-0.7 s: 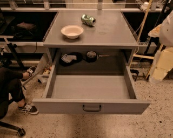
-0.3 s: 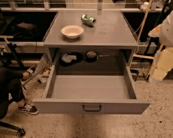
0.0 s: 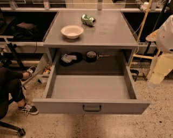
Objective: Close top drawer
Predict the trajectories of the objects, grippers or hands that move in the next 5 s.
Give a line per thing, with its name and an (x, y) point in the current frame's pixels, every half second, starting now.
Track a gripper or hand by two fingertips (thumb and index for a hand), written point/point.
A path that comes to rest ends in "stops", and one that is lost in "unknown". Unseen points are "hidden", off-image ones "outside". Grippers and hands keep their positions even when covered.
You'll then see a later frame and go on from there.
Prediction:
gray drawer with black handle: (91, 82) (91, 82) (91, 83) (91, 83) (91, 83) (91, 83) (91, 83) (91, 83) (91, 80) (91, 75) (91, 71)
robot gripper with yellow fingers: (146, 39)/(151, 86) (134, 62)/(138, 106) (131, 80)/(136, 121) (131, 94)/(139, 134) (135, 97)/(144, 137) (139, 97)/(149, 137) (141, 100)/(152, 137) (122, 107)/(135, 137) (114, 100)/(123, 132) (107, 85)/(111, 119) (98, 65)/(97, 97)

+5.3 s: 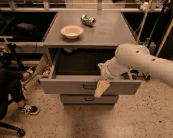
gray drawer with black handle: (91, 71) (91, 71) (91, 71) (91, 70) (91, 69) (90, 66) (90, 63) (90, 61) (90, 59) stops
black VR controller: hidden hidden hidden hidden (4, 66) (11, 55) (16, 48) (18, 44) (20, 41) hidden hidden
robot gripper with yellow fingers: (98, 65)/(96, 96) (114, 77)/(110, 114) (127, 94)/(123, 135) (119, 90)/(116, 125) (116, 81)/(111, 111) (113, 74)/(106, 101) (110, 68)/(103, 94) (109, 66)/(102, 91) (105, 61)/(98, 85) (103, 60)/(96, 82) (105, 61)/(98, 85)
human hand: outside outside outside outside (1, 68)/(12, 69) (9, 58)/(20, 58) (15, 50)/(24, 50) (17, 46)/(26, 47) (19, 43)/(27, 44) outside outside

